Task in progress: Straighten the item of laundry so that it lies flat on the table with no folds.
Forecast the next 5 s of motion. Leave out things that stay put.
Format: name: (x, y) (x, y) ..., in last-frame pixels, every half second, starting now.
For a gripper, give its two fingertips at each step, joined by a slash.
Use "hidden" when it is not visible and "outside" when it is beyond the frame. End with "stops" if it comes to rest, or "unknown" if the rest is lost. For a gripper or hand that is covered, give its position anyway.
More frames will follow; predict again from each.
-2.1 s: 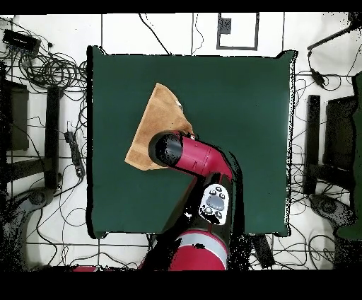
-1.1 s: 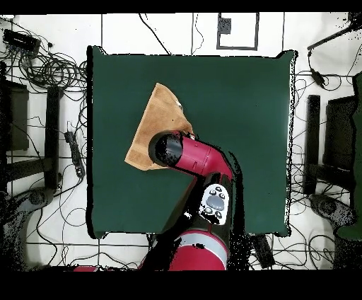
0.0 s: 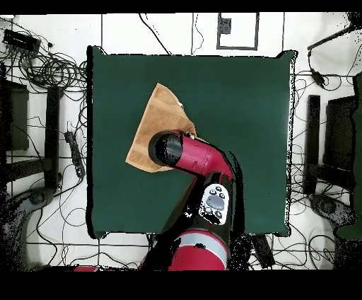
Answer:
gripper: (180, 138)/(191, 138) (180, 138)/(191, 138) (180, 138)/(191, 138) (180, 138)/(191, 138) (178, 138)/(189, 138) (178, 143)/(189, 143) (179, 145)/(190, 145) (180, 146)/(191, 147) (180, 149)/(191, 149) (181, 148)/(192, 148) (184, 149)/(195, 150)

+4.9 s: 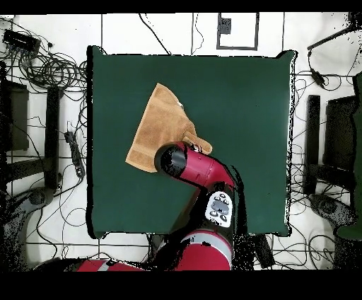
gripper: (184, 149)/(195, 150) (185, 154)/(195, 155) (185, 154)/(195, 154) (185, 154)/(195, 154) (185, 154)/(195, 154) (185, 154)/(195, 154) (186, 154)/(193, 154) (190, 154)/(190, 154) (190, 154)/(190, 154) (189, 153)/(189, 153) (186, 146)/(186, 146)

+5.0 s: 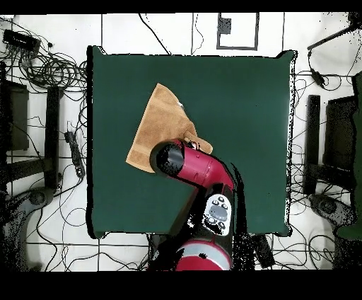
gripper: (186, 146)/(186, 146) (182, 143)/(182, 143) (184, 143)/(184, 143) (184, 140)/(184, 140) (187, 138)/(187, 138) (189, 137)/(189, 137) (184, 134)/(195, 134) (184, 132)/(195, 132) (183, 131)/(194, 131) (176, 132)/(187, 131) (176, 132)/(187, 132)

